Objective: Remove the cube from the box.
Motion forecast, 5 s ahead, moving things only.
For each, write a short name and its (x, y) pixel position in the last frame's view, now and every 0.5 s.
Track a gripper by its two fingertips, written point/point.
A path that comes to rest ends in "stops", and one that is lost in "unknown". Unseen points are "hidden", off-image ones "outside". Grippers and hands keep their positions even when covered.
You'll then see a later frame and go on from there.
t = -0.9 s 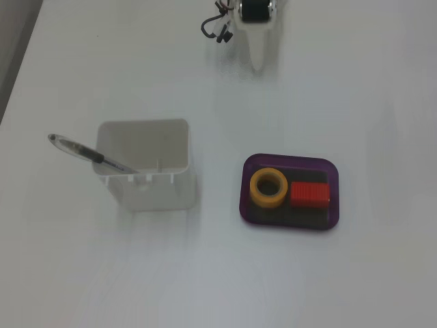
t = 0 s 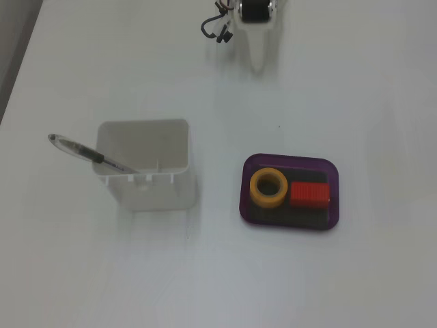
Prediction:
red block: (310, 195) (310, 195) (310, 195) (310, 195) (310, 195) (314, 189) (323, 176) (332, 163) (318, 141) (304, 120) (290, 98)
gripper: (257, 59)/(257, 59) (266, 60)/(266, 60) (297, 69)/(298, 81) (342, 145)/(343, 162) (314, 177)/(312, 194) (313, 174)/(311, 191) (306, 177)/(304, 190) (326, 157)/(326, 162) (314, 102)/(313, 107) (293, 92)/(293, 96) (288, 93)/(288, 97)

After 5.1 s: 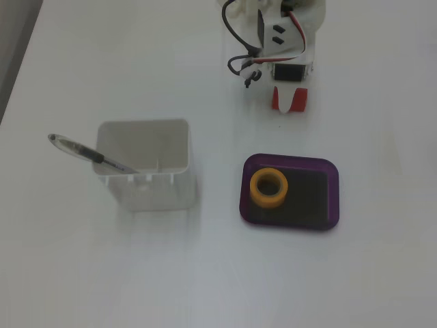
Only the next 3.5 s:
red block: (290, 99) (289, 108) stops
gripper: (288, 93)/(287, 98) (296, 88)/(295, 101) (275, 42)/(277, 51) (253, 69)/(253, 76) (253, 70)/(253, 70) stops

